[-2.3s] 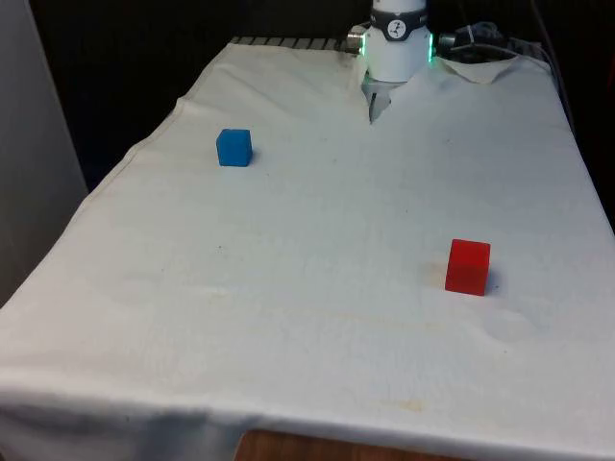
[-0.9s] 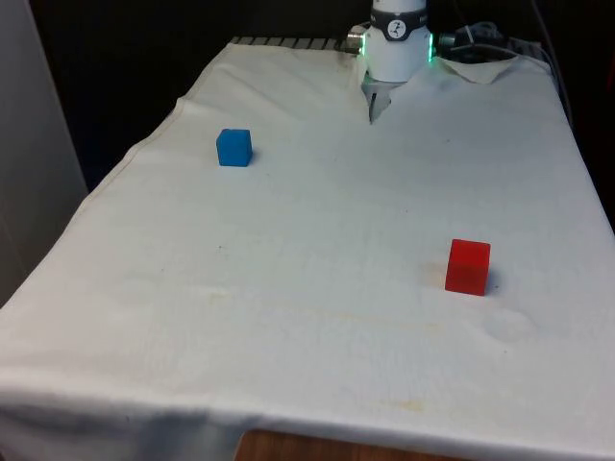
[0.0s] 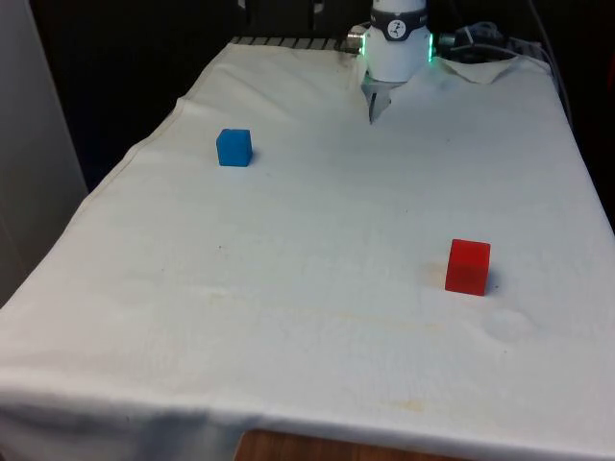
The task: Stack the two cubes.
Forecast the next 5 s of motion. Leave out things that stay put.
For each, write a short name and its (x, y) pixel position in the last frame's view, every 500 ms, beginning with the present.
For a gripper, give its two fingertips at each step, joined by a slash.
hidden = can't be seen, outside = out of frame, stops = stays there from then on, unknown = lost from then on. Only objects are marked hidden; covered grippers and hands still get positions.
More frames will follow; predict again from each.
black robot gripper: (248, 25)/(310, 29) (236, 39)/(296, 43) (225, 54)/(282, 57) (215, 70)/(270, 73) (209, 88)/(262, 93) (207, 100)/(259, 108) (206, 109)/(258, 117) (206, 119)/(258, 128) (208, 129)/(259, 138) (211, 135)/(257, 144) (213, 138)/(252, 147)

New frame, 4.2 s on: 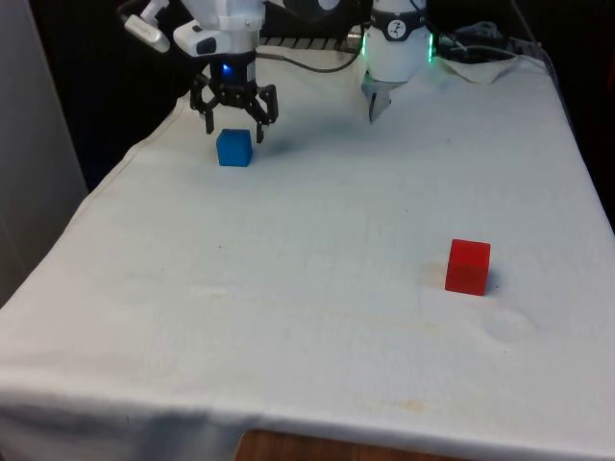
blue cube: (234, 148) (233, 146) (231, 144) (230, 141) (233, 132) (236, 127) (239, 123) (243, 118) (253, 114) (266, 113) (291, 115)
black robot gripper: (209, 133)/(259, 142) (212, 136)/(255, 145) (214, 139)/(250, 148) (216, 140)/(247, 148) (217, 131)/(250, 139) (219, 126)/(253, 134) (221, 121)/(257, 129) (225, 116)/(262, 126) (234, 113)/(272, 123) (246, 112)/(287, 121) (270, 114)/(313, 124)

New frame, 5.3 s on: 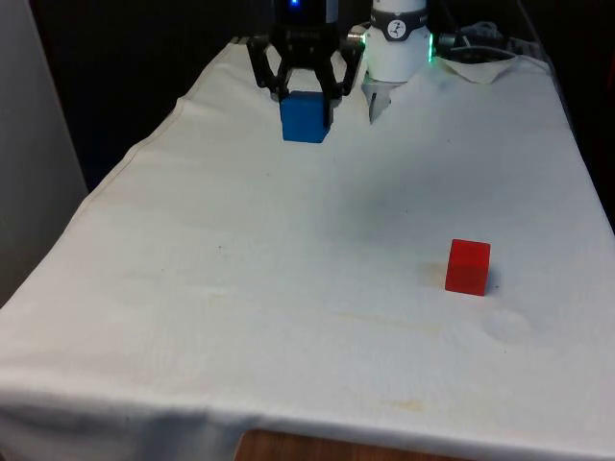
blue cube: (306, 117) (327, 118) (354, 132) (386, 152) (417, 168) (449, 183) (472, 200) (484, 216) (485, 220) (480, 228) (473, 235)
black robot gripper: (283, 116)/(329, 126) (305, 120)/(351, 129) (330, 135)/(379, 142) (360, 156)/(411, 164) (391, 172)/(443, 179) (422, 187)/(474, 194) (445, 205)/(496, 211) (458, 220)/(508, 226) (459, 224)/(508, 230) (454, 232)/(503, 239) (448, 238)/(497, 245)

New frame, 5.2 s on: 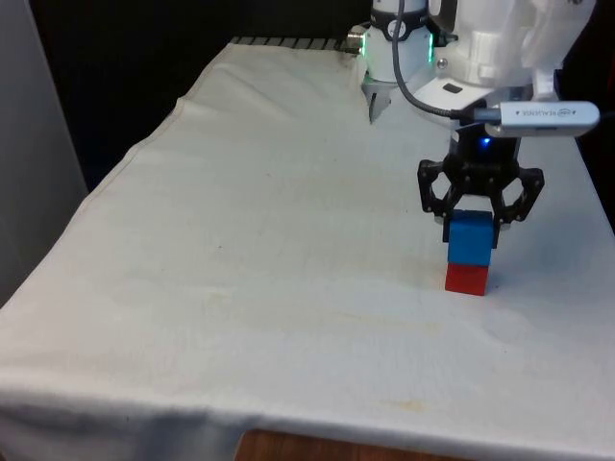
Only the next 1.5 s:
black robot gripper: (445, 241)/(495, 248) (430, 232)/(509, 240) (431, 219)/(512, 228) (432, 194)/(517, 203)

